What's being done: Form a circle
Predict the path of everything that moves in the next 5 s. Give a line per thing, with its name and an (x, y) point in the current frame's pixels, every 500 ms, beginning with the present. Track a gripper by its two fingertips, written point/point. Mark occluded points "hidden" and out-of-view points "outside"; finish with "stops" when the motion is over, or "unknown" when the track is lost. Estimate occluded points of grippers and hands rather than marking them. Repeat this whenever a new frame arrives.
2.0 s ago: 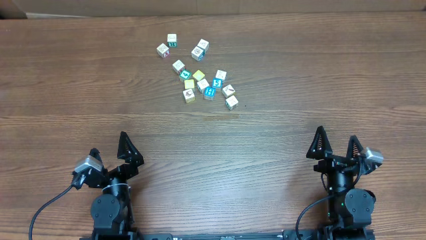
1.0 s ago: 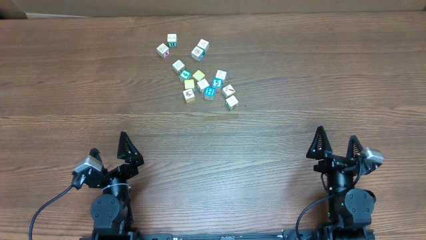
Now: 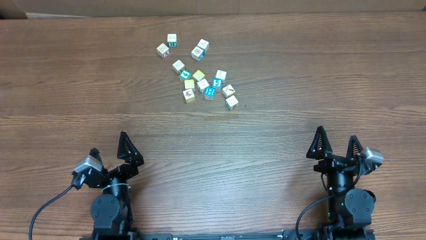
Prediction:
robot's right gripper: (322, 128)/(352, 136) (322, 128)/(352, 136) (322, 128)/(352, 136) (322, 128)/(352, 136) (322, 128)/(352, 136) (322, 128)/(352, 136) (322, 128)/(352, 136) (322, 128)/(352, 136) (318, 129)/(348, 135) (309, 132)/(339, 135) (321, 133)/(357, 129)

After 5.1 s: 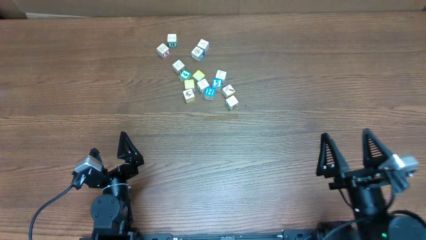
white block with dark mark: (228, 91) (228, 91) (228, 91) (228, 91) (228, 91) (228, 91) (226, 83) (224, 75) (224, 74) hidden hidden
white picture block: (220, 76) (220, 76) (220, 76) (220, 76) (220, 76) (220, 76) (220, 72) (220, 68) stops
blue 5 block: (217, 84) (217, 84) (217, 84) (217, 84) (217, 84) (217, 84) (215, 81) (214, 77) (212, 74) hidden hidden
robot's right gripper: (326, 133)/(364, 128) (336, 84)/(381, 77) (300, 15)/(336, 18) (275, 51)/(276, 51) (246, 80)/(249, 80) (238, 109)/(241, 108) (232, 112)/(235, 112) (219, 93)/(223, 93) (218, 90)/(224, 90) (205, 104)/(210, 104) (200, 108)/(205, 107)

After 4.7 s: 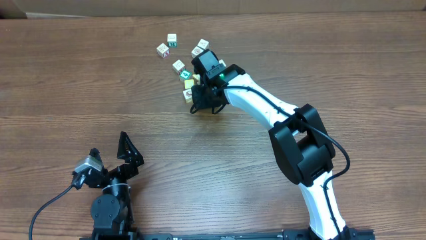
robot's right gripper: (199, 103)/(203, 102) (201, 105)/(206, 104) (209, 91)/(215, 90) (204, 93)/(215, 90) (198, 99)/(204, 98) (200, 95)/(207, 94) (204, 81)/(212, 80) (203, 76)/(214, 73) (195, 77)/(209, 74) (198, 77)/(209, 75) (199, 77)/(209, 76)

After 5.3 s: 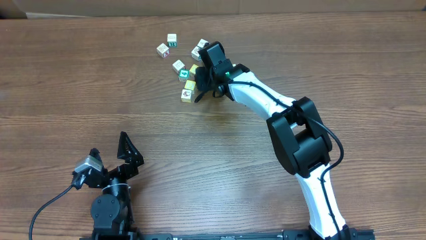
robot's right gripper: (200, 79)/(209, 78) (208, 95)/(216, 94) (202, 104)/(215, 102) (202, 97)/(213, 94) (192, 102)/(192, 102) (185, 106)/(185, 106) (184, 100)/(184, 100) (186, 83)/(187, 83) (203, 77)/(210, 75) (202, 87)/(218, 84) (201, 100)/(218, 97)

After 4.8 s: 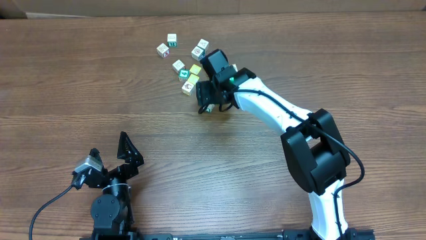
robot's right gripper: (200, 96)/(220, 93) (201, 101)/(218, 100) (204, 104)/(217, 103) (203, 107)/(214, 107) (204, 110)/(215, 110) (200, 103)/(217, 103) (203, 99)/(216, 98) (202, 103)/(219, 98) (200, 110)/(215, 95) (201, 111)/(213, 94) (205, 110)/(215, 97)

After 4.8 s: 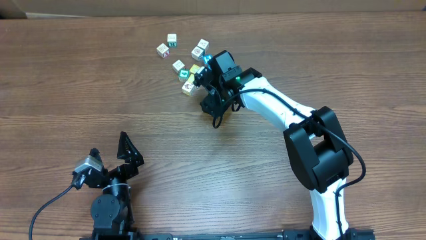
robot's right gripper: (206, 110)/(217, 95) (206, 113)/(214, 101) (207, 112)/(214, 104) (208, 111)/(214, 105) (207, 114)/(215, 105) (200, 93)/(216, 79) (210, 26)/(234, 15) (232, 45)/(253, 39) (231, 58)/(251, 52) (229, 68)/(249, 62) (235, 70)/(255, 64)

